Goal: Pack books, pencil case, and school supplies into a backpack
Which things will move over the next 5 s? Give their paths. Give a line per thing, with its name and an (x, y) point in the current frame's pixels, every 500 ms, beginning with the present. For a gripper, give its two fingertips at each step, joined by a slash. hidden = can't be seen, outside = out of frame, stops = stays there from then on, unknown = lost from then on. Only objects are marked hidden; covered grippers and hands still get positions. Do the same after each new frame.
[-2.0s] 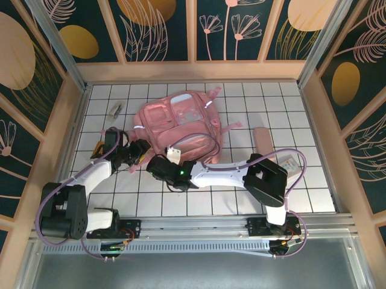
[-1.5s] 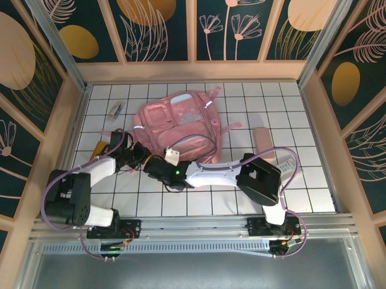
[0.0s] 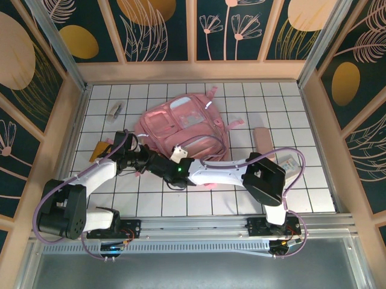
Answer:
robot's left gripper: (161, 159)/(161, 159) (161, 159)/(161, 159) (161, 161)/(161, 161) (159, 160)/(159, 160) (160, 161)/(160, 161) (160, 164)/(160, 164) (160, 163)/(160, 163) (155, 158)/(155, 157) (147, 154)/(154, 147) (165, 169)/(174, 162) (166, 171)/(174, 164)
robot's right gripper: (164, 165)/(168, 167) (168, 165)/(169, 165) (171, 168)/(171, 168) (180, 176)/(188, 178) (156, 168)/(165, 171) (165, 170)/(170, 172) (170, 171)/(170, 171) (194, 177)/(194, 177) (189, 173)/(189, 173) (180, 177)/(180, 177) (181, 178)/(181, 178)

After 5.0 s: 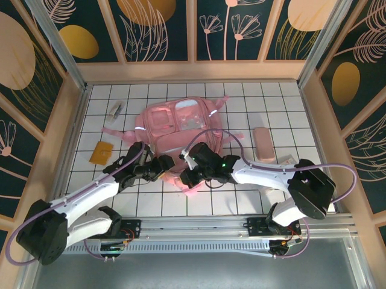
pink backpack: (179, 137) (179, 138) (178, 139) (178, 140) (174, 138) (172, 137) (170, 136) (169, 135) (170, 134) stops
robot's left gripper: (166, 171)/(174, 164) (169, 168)/(177, 162) (155, 179)/(165, 172) (159, 175)/(165, 170) (148, 165)/(148, 165) (133, 162)/(144, 155) (146, 178)/(157, 167) (146, 177)/(149, 173) (143, 167)/(143, 166) (150, 162)/(150, 162) (155, 169)/(159, 166)
robot's right gripper: (181, 178)/(181, 178) (178, 177)/(178, 177) (177, 178)/(177, 178) (174, 182)/(174, 182) (183, 173)/(183, 173) (196, 169)/(196, 169) (186, 172)/(186, 172) (185, 172)/(185, 172) (209, 152)/(209, 152) (213, 137)/(213, 137) (221, 128)/(228, 129)

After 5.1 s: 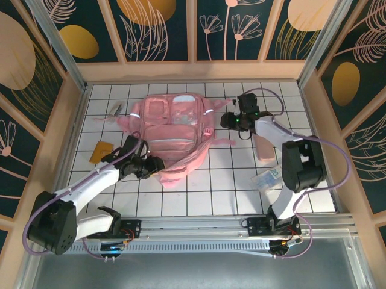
pink backpack: (173, 133) (176, 133) (176, 133) (176, 133) (176, 133) (175, 133) (176, 138) (178, 141) (179, 140) (187, 136) (191, 137)
robot's left gripper: (158, 171)/(164, 167) (163, 137)/(172, 137) (169, 143)/(174, 152) (169, 142)/(173, 153) (171, 150)/(172, 153) (170, 139)/(170, 139) (171, 146)/(171, 146) (173, 145)/(173, 145) (175, 145)/(175, 146) (182, 139)/(182, 139) (180, 136)/(180, 136)
robot's right gripper: (224, 122)/(232, 123) (235, 122)/(244, 126) (252, 129)/(266, 137) (240, 129)/(254, 132) (225, 130)/(239, 125) (212, 137)/(215, 124) (209, 134)/(210, 125) (210, 140)/(210, 132) (212, 135)/(212, 135) (215, 145)/(215, 145) (195, 157)/(195, 157)

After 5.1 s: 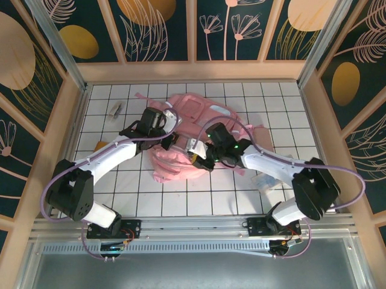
pink backpack: (192, 137) (198, 135) (198, 138) (198, 138) (194, 139) (180, 144) (174, 141) (174, 141) (175, 141) (180, 141) (187, 141)
robot's left gripper: (179, 136)/(179, 136) (186, 135)/(187, 135) (188, 138)/(188, 138) (189, 138)/(189, 138) (183, 133)/(192, 138) (179, 163)/(188, 159) (184, 160)/(190, 157) (186, 158)/(190, 156) (184, 156)/(184, 156) (161, 153)/(161, 153) (150, 156)/(150, 156)
robot's right gripper: (191, 162)/(192, 160) (194, 160)/(193, 150) (216, 149)/(215, 137) (215, 143)/(215, 131) (207, 143)/(207, 143) (190, 154)/(190, 153) (185, 142)/(185, 142) (184, 144)/(184, 144) (183, 146)/(183, 146) (193, 142)/(193, 142) (202, 144)/(202, 144)

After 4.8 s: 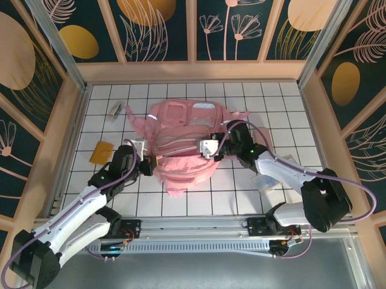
pink backpack: (186, 141) (189, 141) (191, 140) (192, 138) (193, 137) (195, 136) (196, 136) (196, 137) (198, 142) (203, 148) (203, 151)
robot's left gripper: (155, 158)/(155, 158) (159, 155)/(159, 155) (166, 153)/(166, 153) (156, 158)/(168, 159) (161, 162)/(170, 162) (162, 156)/(171, 156) (168, 149)/(175, 151) (173, 154)/(173, 154) (176, 154)/(176, 154) (172, 148)/(172, 148) (168, 134)/(168, 134)
robot's right gripper: (199, 144)/(199, 144) (189, 158)/(188, 144) (181, 152)/(181, 142) (179, 154)/(179, 153) (182, 150)/(181, 146) (183, 143)/(183, 142) (184, 145)/(184, 144) (186, 145)/(186, 144) (197, 145)/(197, 144) (203, 146)/(203, 146) (202, 153)/(202, 152)

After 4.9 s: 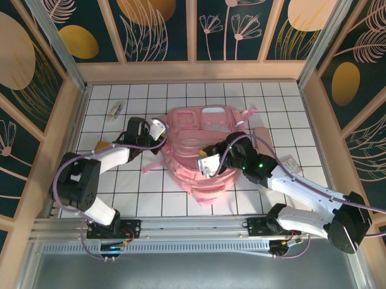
pink backpack: (203, 151) (206, 151) (204, 151) (203, 151) (197, 148) (191, 143) stops
robot's left gripper: (166, 137)/(166, 137) (153, 129)/(164, 142) (175, 129)/(180, 150) (188, 136)/(188, 142) (184, 131)/(184, 133) (172, 119)/(173, 120) (171, 116)/(173, 118) (171, 117)/(172, 119) stops
robot's right gripper: (201, 154)/(201, 153) (202, 147)/(202, 146) (196, 144)/(196, 143) (193, 142)/(193, 141) (198, 142)/(212, 119) (254, 120)/(274, 129) (278, 140)/(293, 156) (286, 159)/(297, 177) (283, 164)/(295, 179) (290, 158)/(295, 164) (276, 148)/(290, 159)

